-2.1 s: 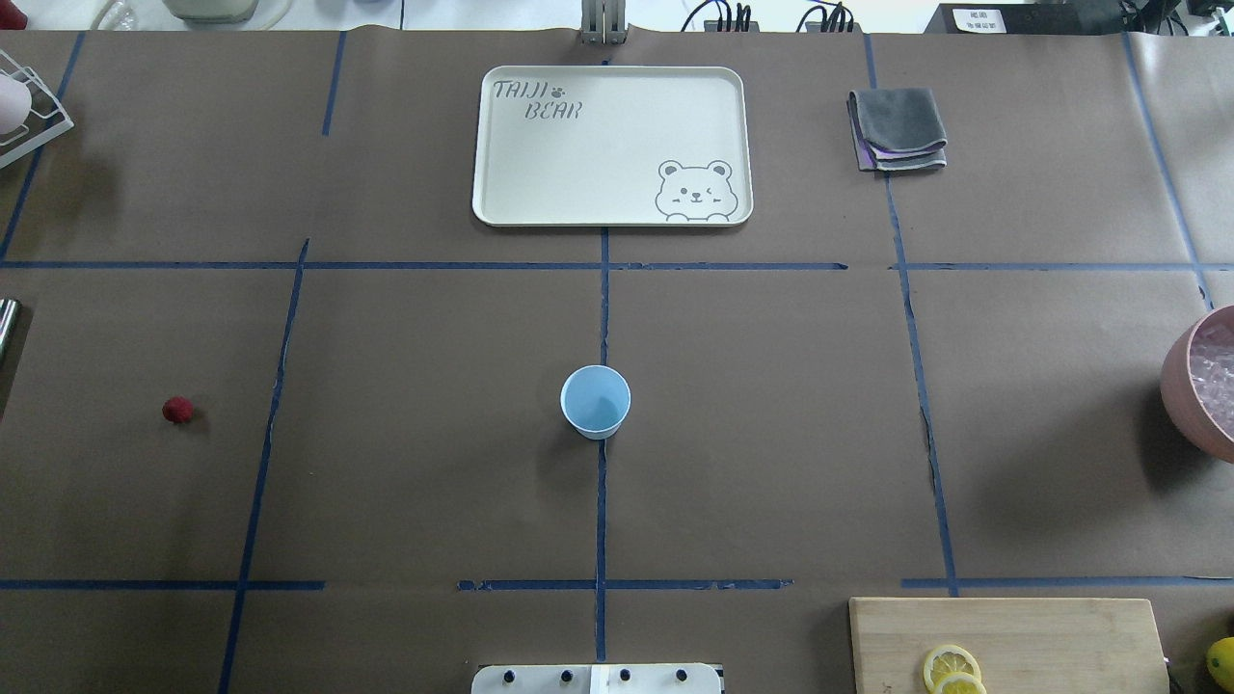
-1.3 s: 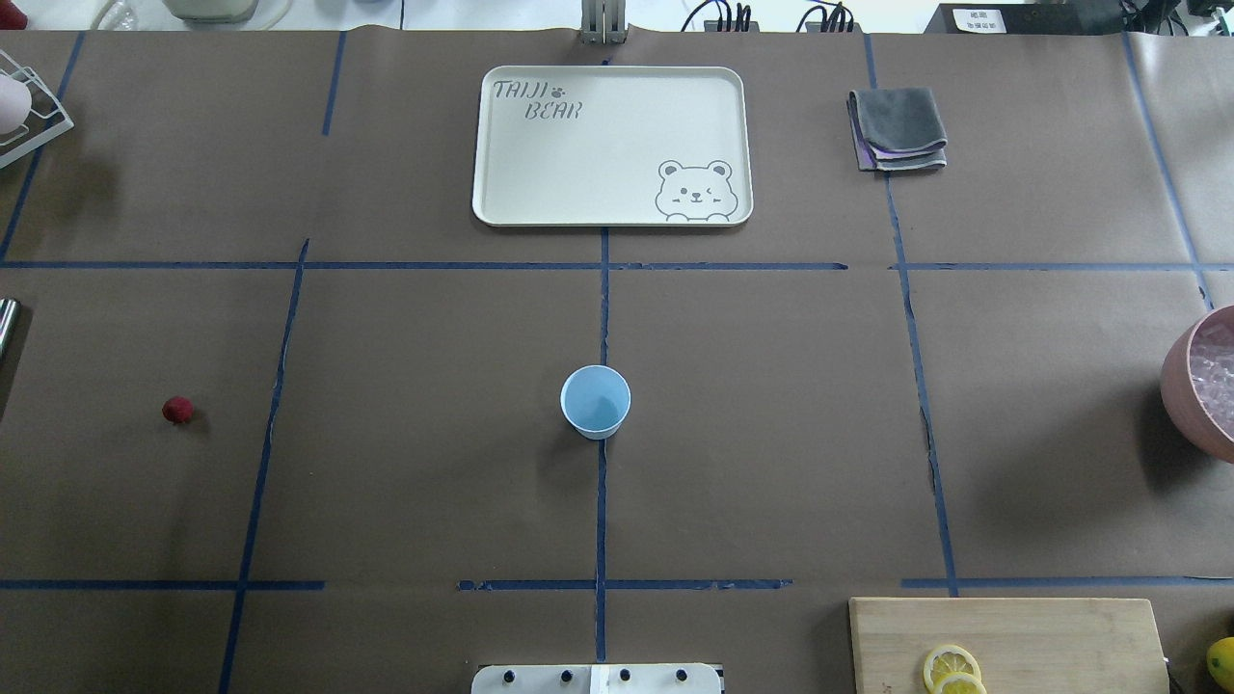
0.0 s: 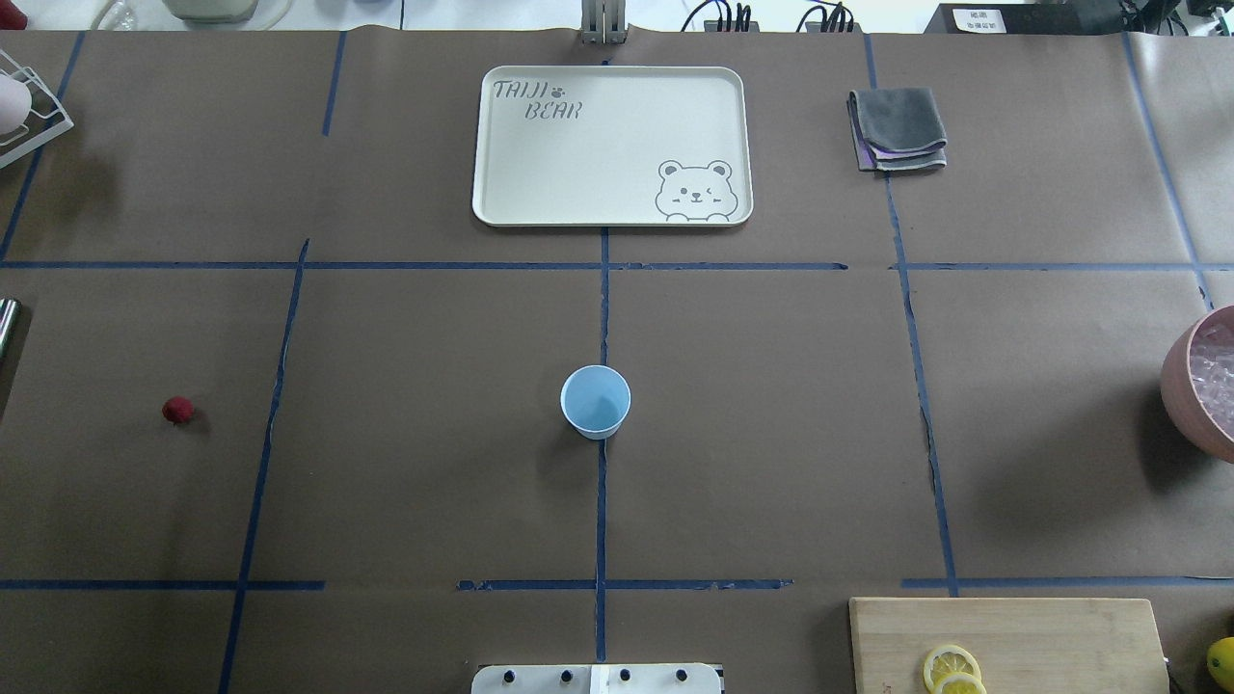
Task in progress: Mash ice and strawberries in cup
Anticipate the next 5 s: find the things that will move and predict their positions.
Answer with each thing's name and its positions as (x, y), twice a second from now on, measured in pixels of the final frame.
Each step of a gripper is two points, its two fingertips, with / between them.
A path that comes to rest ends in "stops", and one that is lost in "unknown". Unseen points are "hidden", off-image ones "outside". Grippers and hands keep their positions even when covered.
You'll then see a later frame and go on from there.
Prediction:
robot's right gripper: outside outside outside (1222, 384)/outside (1226, 394)/outside (1232, 406)/outside (1228, 405)/outside (1229, 405)/outside outside outside (1088, 349)/(1108, 358)

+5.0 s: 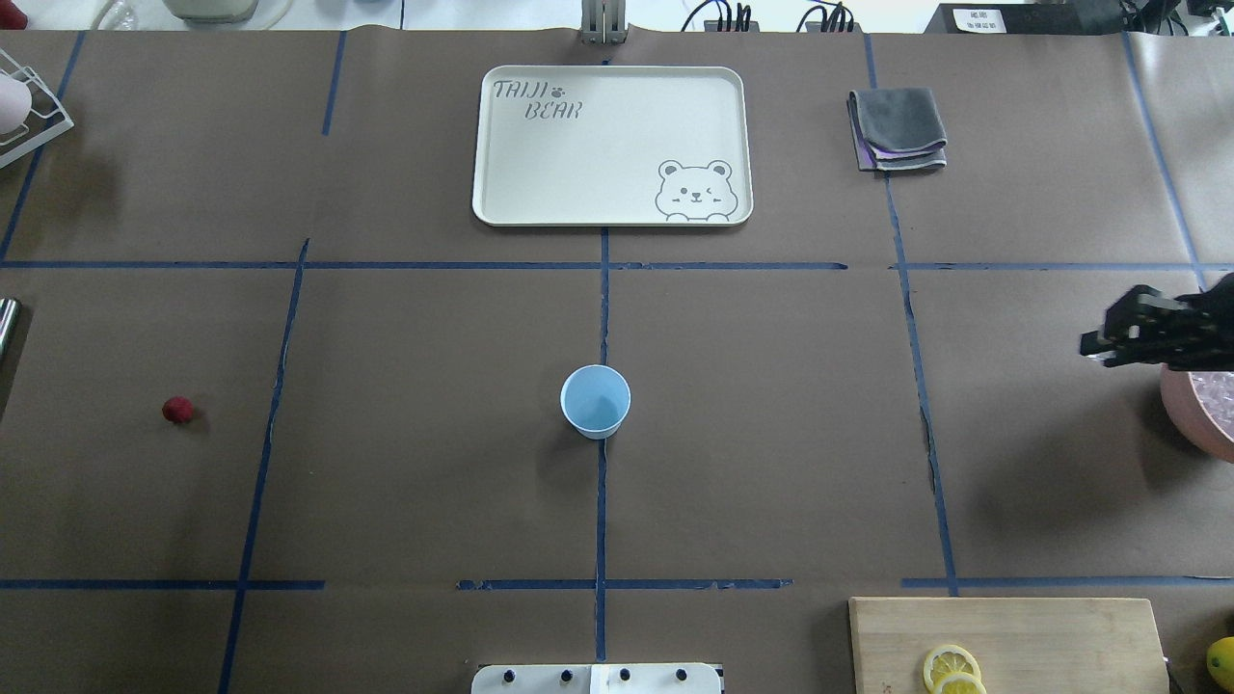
clear ice cube: (1099, 357) (849, 353) (665, 366) (597, 385) (592, 403) stops
robot's right gripper: (1069, 346)/(1089, 356) (766, 345)/(786, 359) (596, 352)/(615, 365) (585, 369)/(609, 385) (575, 352)/(629, 389) (749, 310)/(816, 351) (1009, 326)/(1086, 342) (1188, 360)/outside outside outside outside

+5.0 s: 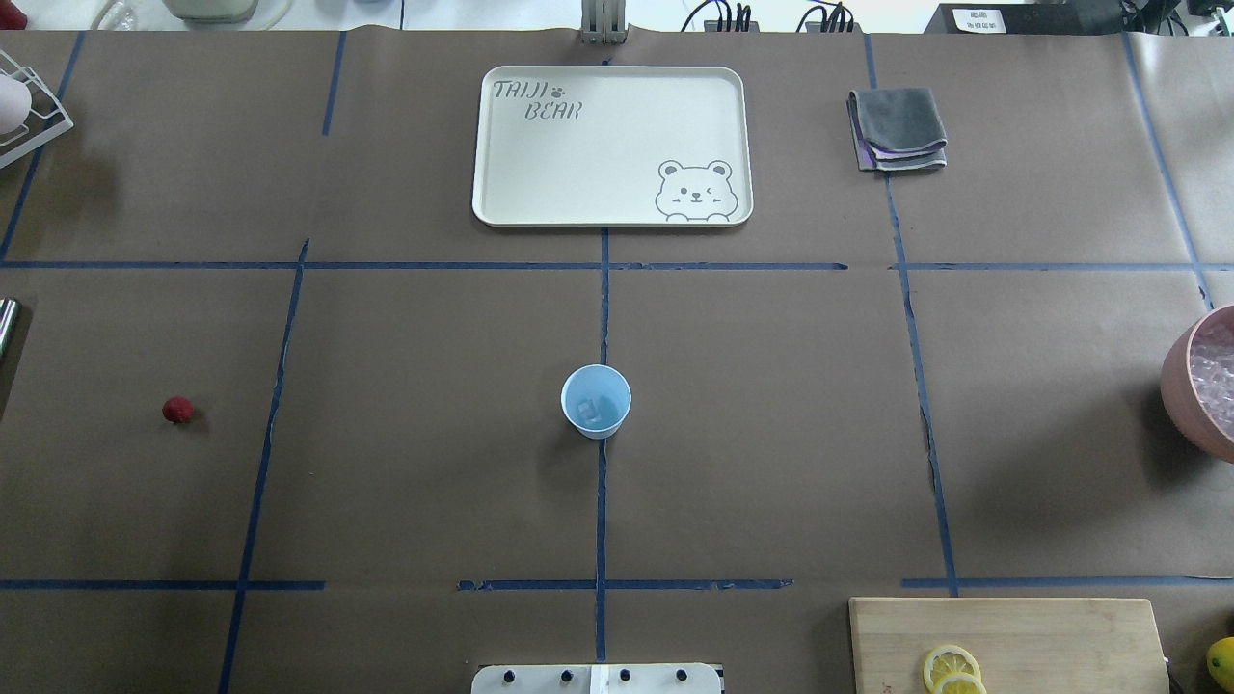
clear ice cube: hidden hidden hidden hidden hidden hidden (1176, 378) (1023, 371) (798, 361) (636, 354) (595, 382)
robot's right gripper: outside outside outside outside outside outside (1229, 383)/outside (1008, 355)/(1027, 362) (741, 358)/(762, 367) (608, 343)/(628, 354) (583, 370)/(604, 380)

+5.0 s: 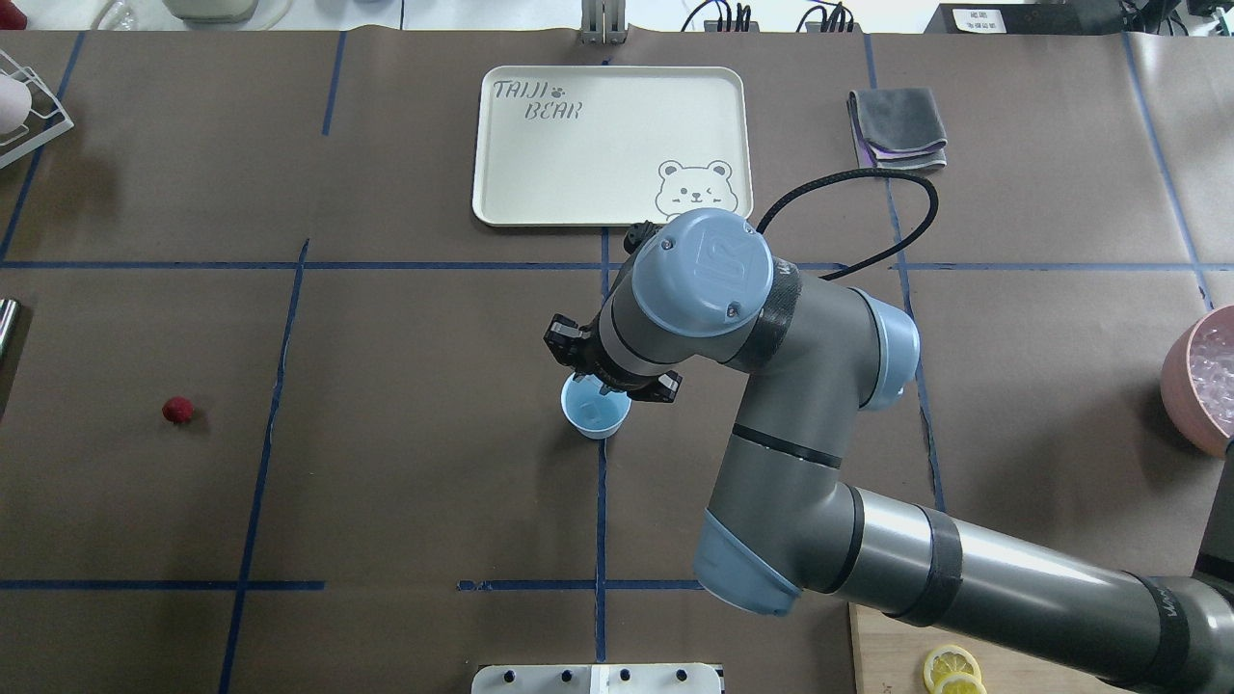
clear ice cube: (592, 384) (596, 396) (601, 406) stops
robot's right gripper: (582, 371)/(603, 382) (574, 375)/(622, 398) (665, 340)/(738, 375) (953, 302)/(1031, 318) (1172, 307)/outside (1224, 347)/outside (1231, 353)/outside outside outside outside outside

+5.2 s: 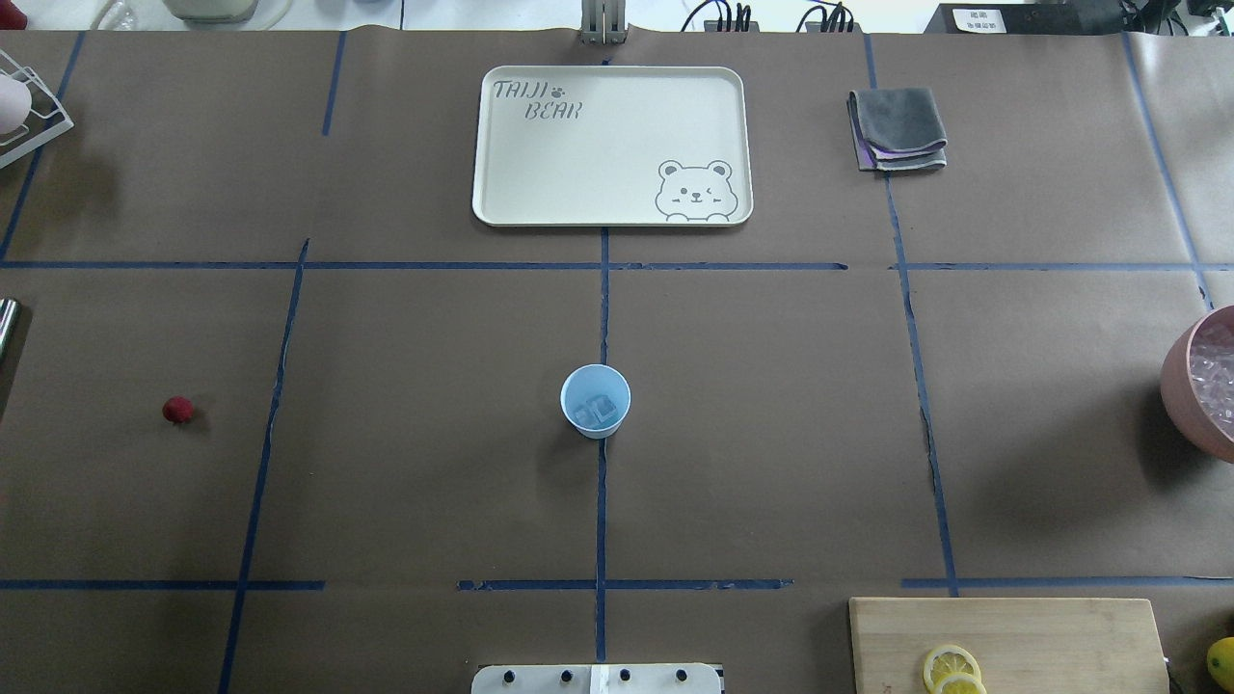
clear ice cube: hidden hidden (1207, 329) (968, 316) (734, 344) (602, 371) (590, 388) (592, 399) stops
robot's left gripper: outside outside outside outside outside outside outside outside outside (32, 347)/(103, 350) (112, 377)/(184, 385)
robot's right gripper: outside outside (1189, 316)/(1210, 325) (944, 304)/(963, 319) (681, 340)/(700, 355) (587, 354)/(605, 369) (585, 379)/(608, 396) (576, 359)/(634, 403) (734, 321)/(804, 370) (928, 307)/(1005, 347) (979, 305)/(1057, 342)

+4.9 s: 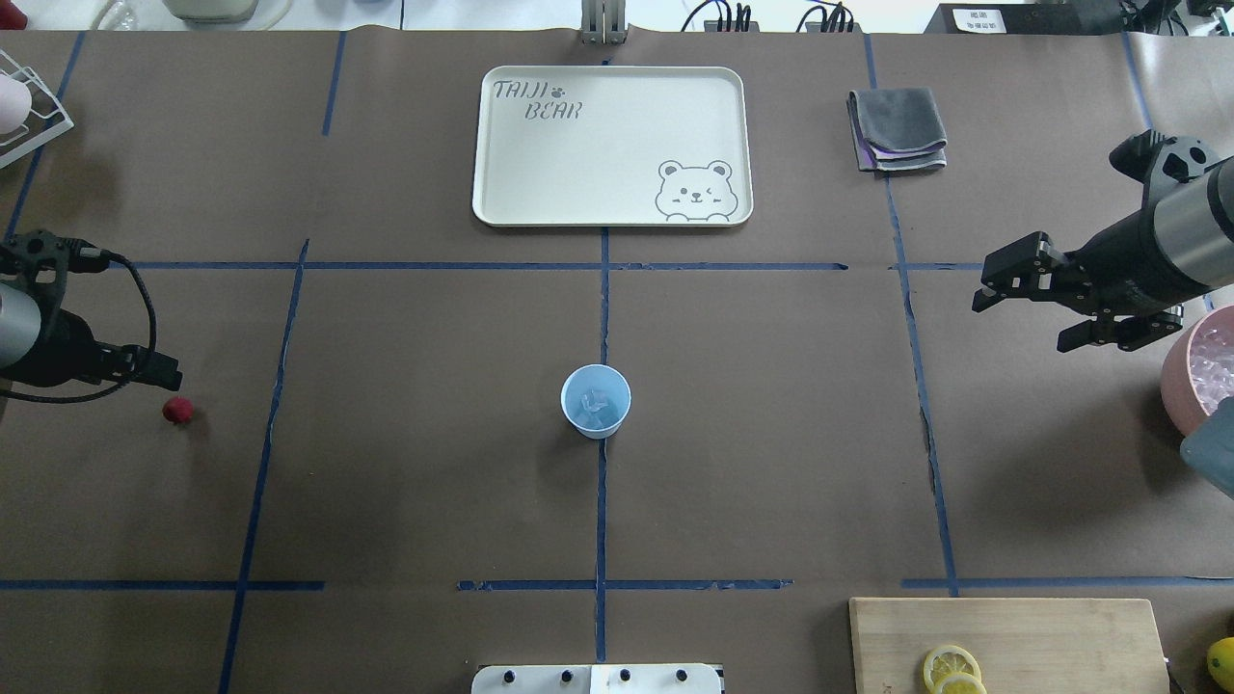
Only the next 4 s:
red strawberry: (177, 411) (177, 411) (177, 411) (177, 411) (177, 411) (202, 400) (360, 372) (533, 367) (581, 381)
robot's left gripper: (104, 372)/(177, 378) (131, 396)/(202, 405) (141, 396)/(211, 406) (145, 395)/(214, 405) (149, 397)/(214, 407) (183, 399)/(206, 402) (346, 349)/(369, 348) (536, 360)/(560, 355) (574, 373)/(598, 369)

